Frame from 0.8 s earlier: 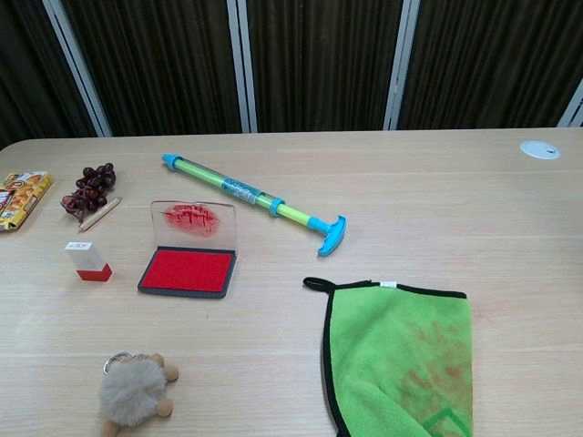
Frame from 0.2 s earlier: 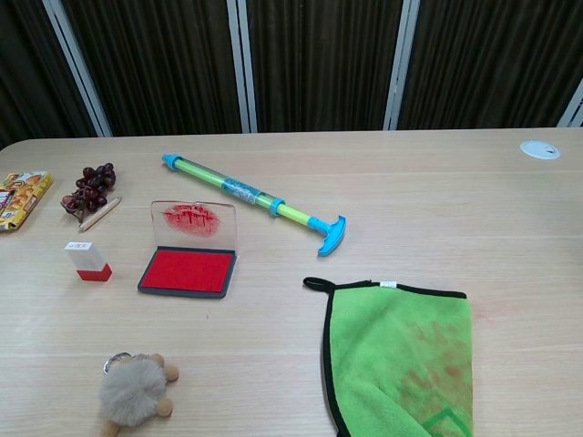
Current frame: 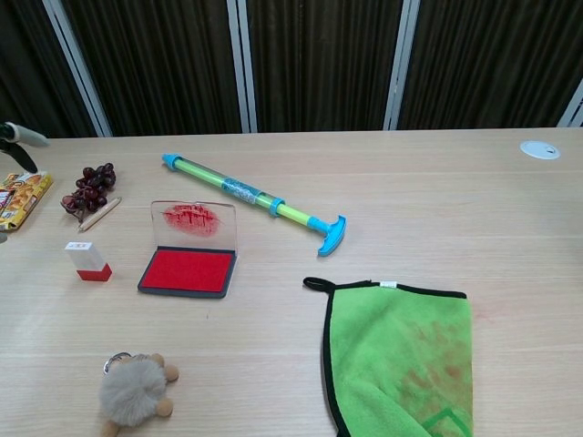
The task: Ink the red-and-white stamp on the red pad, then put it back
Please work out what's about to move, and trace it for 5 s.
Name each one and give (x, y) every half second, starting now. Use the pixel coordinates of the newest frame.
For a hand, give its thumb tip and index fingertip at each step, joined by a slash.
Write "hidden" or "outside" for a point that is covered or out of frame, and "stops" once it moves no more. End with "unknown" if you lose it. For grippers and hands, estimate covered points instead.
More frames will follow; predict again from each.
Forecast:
red-and-white stamp: (88, 261) (88, 261) (88, 261) (89, 261) (89, 261) (91, 259) (104, 246) (138, 245) (164, 248) (170, 255) (170, 256)
robot hand: (7, 238)/(48, 143) (56, 253)/(63, 224) (70, 249)/(77, 229) (80, 252)/(87, 235) (89, 255)/(93, 241) (91, 254)/(92, 242) (105, 237)/(104, 226) (139, 236)/(138, 225) (166, 240)/(165, 229) (173, 248)/(172, 237) (173, 248)/(172, 238)

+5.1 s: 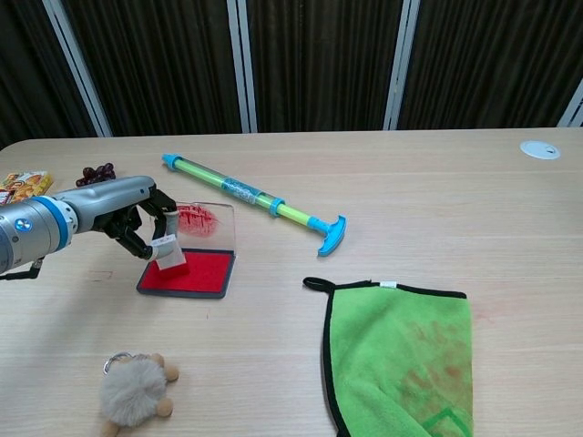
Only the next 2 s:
red-and-white stamp: (169, 256) (122, 246) (92, 247) (95, 257) (97, 259)
robot hand: (172, 248)/(171, 238) (123, 236)/(122, 226) (94, 237)/(93, 227) (94, 247)/(101, 233) (70, 232)/(90, 188)

